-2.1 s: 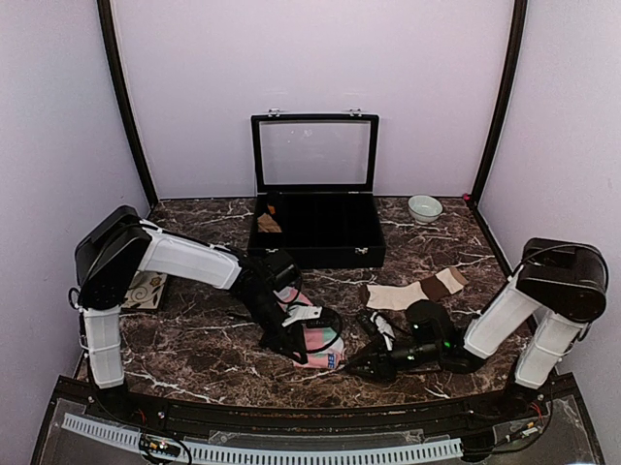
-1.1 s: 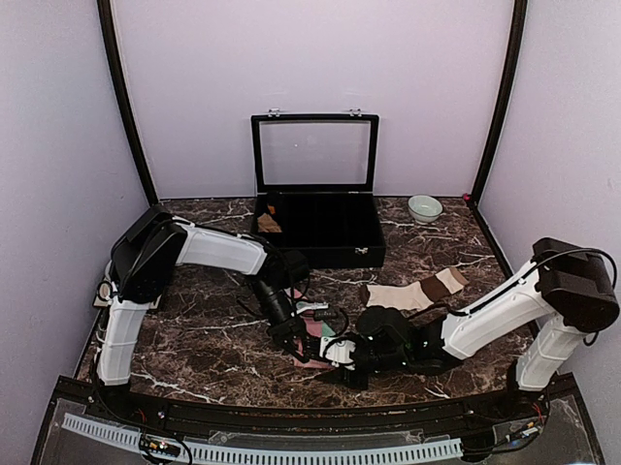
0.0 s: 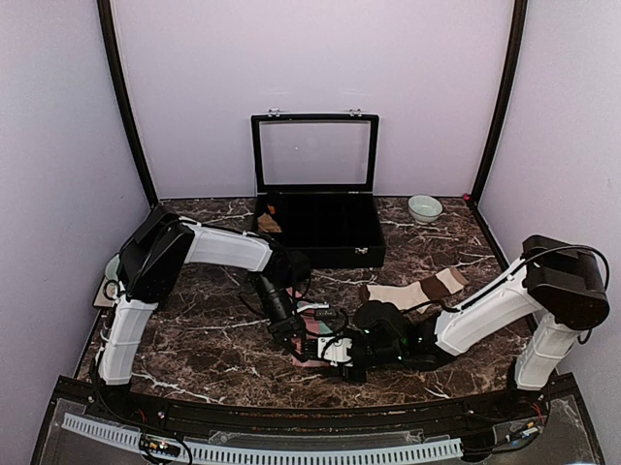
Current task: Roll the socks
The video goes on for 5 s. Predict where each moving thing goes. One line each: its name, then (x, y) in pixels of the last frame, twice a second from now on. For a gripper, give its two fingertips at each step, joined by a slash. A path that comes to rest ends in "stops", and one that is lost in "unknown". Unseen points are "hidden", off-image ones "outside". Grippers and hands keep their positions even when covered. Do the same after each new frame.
pink and teal sock: (310, 332) (303, 330) (296, 328) (289, 326) (282, 327) (279, 329) (286, 334) (298, 340) stops
robot's left gripper: (303, 360)/(303, 361) (302, 360)/(302, 361) (298, 359)/(298, 360) (276, 349)/(275, 355) (255, 310)/(256, 322) (255, 314)/(255, 316) (259, 327)/(260, 329) (274, 318)/(275, 320) (275, 317)/(276, 319) (266, 311)/(266, 313) (263, 293)/(265, 324)
robot's right gripper: (316, 370)/(316, 354) (313, 365)/(314, 350) (310, 363)/(310, 352) (297, 361)/(297, 353) (294, 360)/(295, 354) (287, 359)/(288, 356) (299, 366)/(300, 364) (303, 376)/(304, 374) stops

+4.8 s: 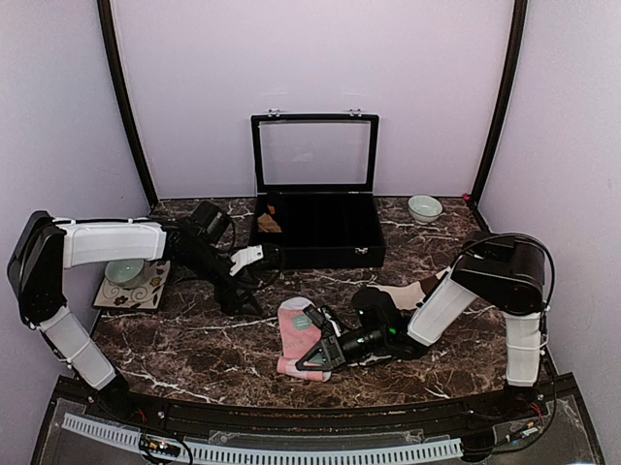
pink and teal sock: (301, 341) (301, 341) (301, 341) (305, 341) (310, 341) (315, 341) (314, 339) (310, 338) (309, 337) (307, 337) (299, 338)
robot's left gripper: (258, 283)/(262, 313) (282, 308)/(279, 345) (288, 341)/(285, 356) (293, 359)/(290, 374) (303, 365)/(303, 367) (306, 362)/(305, 364) (301, 360)/(300, 361) (296, 360)/(296, 361) (296, 360)/(296, 362) (295, 361)/(295, 362) (290, 360)/(289, 364)
robot's right gripper: (304, 372)/(305, 372) (304, 372)/(306, 372) (304, 371)/(306, 371) (304, 371)/(306, 370) (319, 367)/(324, 366) (348, 367)/(354, 364) (339, 381)/(352, 346) (351, 365)/(368, 325) (314, 370)/(315, 346) (312, 377)/(311, 357) (305, 369)/(304, 361)

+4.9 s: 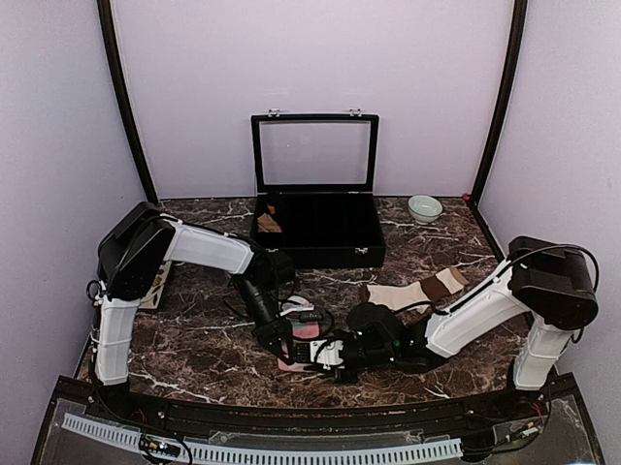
pink and teal sock: (300, 338) (291, 335) (287, 337) (288, 338) (292, 337) (300, 338) (301, 333) (301, 331) (300, 330) (296, 330) (289, 330)
robot's left gripper: (291, 361)/(290, 363) (272, 337)/(271, 346) (263, 331)/(261, 343) (275, 349)/(270, 365) (283, 351)/(281, 359) (293, 351)/(292, 353) (290, 344)/(290, 346) (290, 344)/(289, 346) (289, 344)/(289, 345) (288, 344)/(288, 345) (283, 344)/(281, 348)
robot's right gripper: (306, 369)/(305, 361) (296, 367)/(296, 362) (296, 362)/(297, 359) (296, 362)/(297, 361) (296, 361)/(297, 360) (310, 359)/(315, 355) (330, 364)/(347, 333) (343, 328)/(366, 297) (311, 354)/(313, 330) (305, 357)/(304, 339) (295, 351)/(295, 346)

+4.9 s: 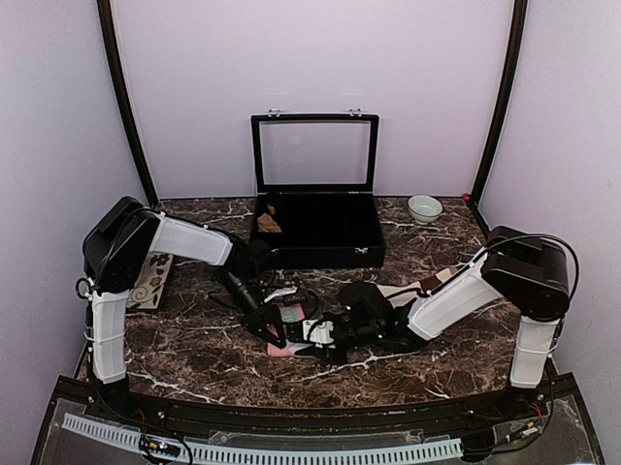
robot's left gripper: (284, 344)/(283, 347) (263, 331)/(261, 342) (260, 331)/(256, 344) (275, 337)/(270, 355) (279, 340)/(274, 356) (284, 342)/(283, 347) stops
robot's right gripper: (297, 353)/(296, 344) (295, 351)/(295, 350) (293, 356)/(293, 355) (295, 354)/(296, 353) (295, 353)/(296, 353) (302, 354)/(308, 350) (332, 362)/(342, 348) (326, 345)/(348, 314) (325, 341)/(336, 316) (303, 353)/(304, 330) (301, 352)/(301, 335)

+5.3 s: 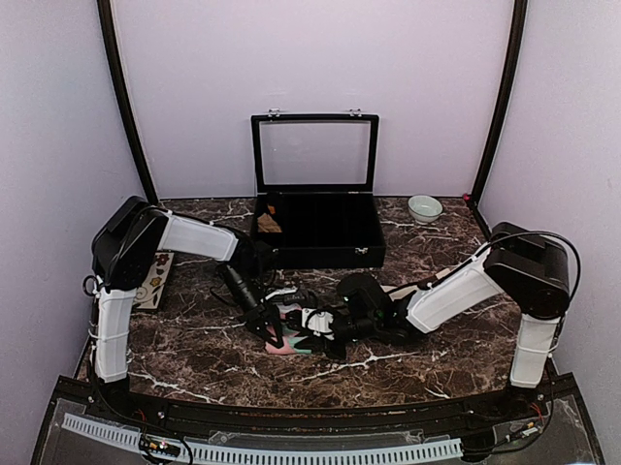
robot's left gripper: (281, 344)/(280, 347) (264, 332)/(262, 341) (254, 328)/(251, 339) (271, 340)/(266, 355) (278, 332)/(274, 347) (281, 335)/(279, 342) (285, 332)/(283, 337) (285, 333)/(284, 337) (285, 333)/(283, 336) (280, 341)/(279, 343) (278, 342)/(277, 344)
robot's right gripper: (297, 345)/(297, 342) (298, 349)/(299, 345) (289, 348)/(290, 346) (295, 345)/(296, 345) (296, 346)/(297, 345) (299, 345)/(301, 345) (311, 349)/(324, 335) (345, 329)/(369, 308) (331, 342)/(343, 312) (300, 351)/(301, 321) (293, 356)/(292, 332)

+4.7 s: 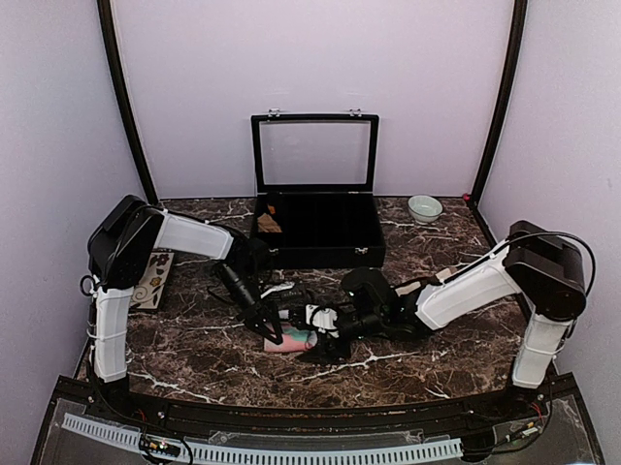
pink and teal sock: (289, 333) (284, 336) (280, 336) (275, 337) (275, 338) (279, 343) (282, 346) (288, 341) (295, 335) stops
robot's left gripper: (280, 341)/(278, 344) (277, 343)/(275, 345) (261, 326)/(257, 342) (246, 306)/(245, 336) (254, 330)/(252, 341) (268, 328)/(263, 349) (272, 335)/(267, 353) (278, 340)/(278, 343) (286, 335)/(285, 339) stops
robot's right gripper: (299, 359)/(298, 329) (292, 351)/(290, 334) (290, 348)/(289, 341) (278, 351)/(279, 346) (282, 344)/(283, 342) (286, 343)/(288, 342) (287, 345)/(289, 345) (293, 344)/(296, 344) (307, 348)/(322, 334) (321, 360)/(340, 328) (339, 336)/(367, 303)

